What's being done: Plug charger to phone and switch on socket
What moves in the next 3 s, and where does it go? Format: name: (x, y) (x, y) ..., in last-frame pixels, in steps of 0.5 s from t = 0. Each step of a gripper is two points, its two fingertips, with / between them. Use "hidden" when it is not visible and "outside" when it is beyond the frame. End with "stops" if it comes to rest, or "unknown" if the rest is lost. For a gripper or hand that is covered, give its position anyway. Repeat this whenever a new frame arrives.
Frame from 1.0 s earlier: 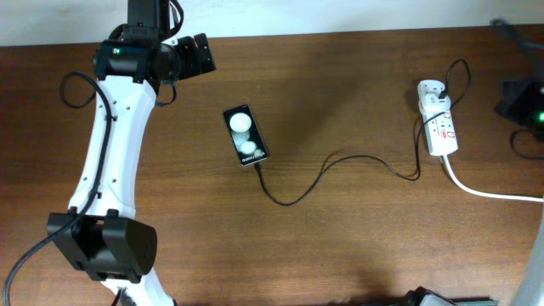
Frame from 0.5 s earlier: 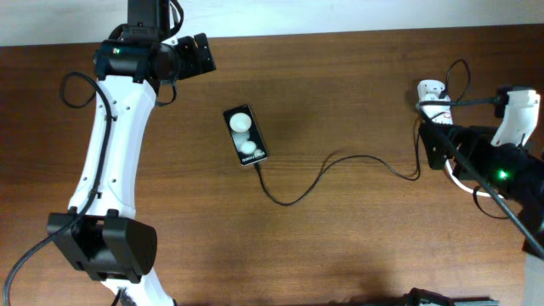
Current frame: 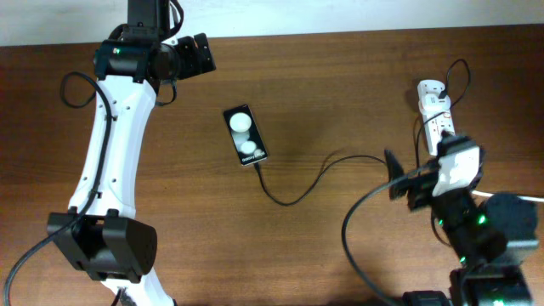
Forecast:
robot's left gripper: (165, 71)/(207, 57) (165, 71)/(207, 57) (165, 71)/(207, 57) (148, 87)/(194, 78) (147, 164)/(196, 170) (150, 192)/(196, 198) (149, 192)/(195, 197)
robot's right gripper: (388, 147)/(441, 130) (376, 184)/(423, 172) (374, 188)/(418, 177) stops

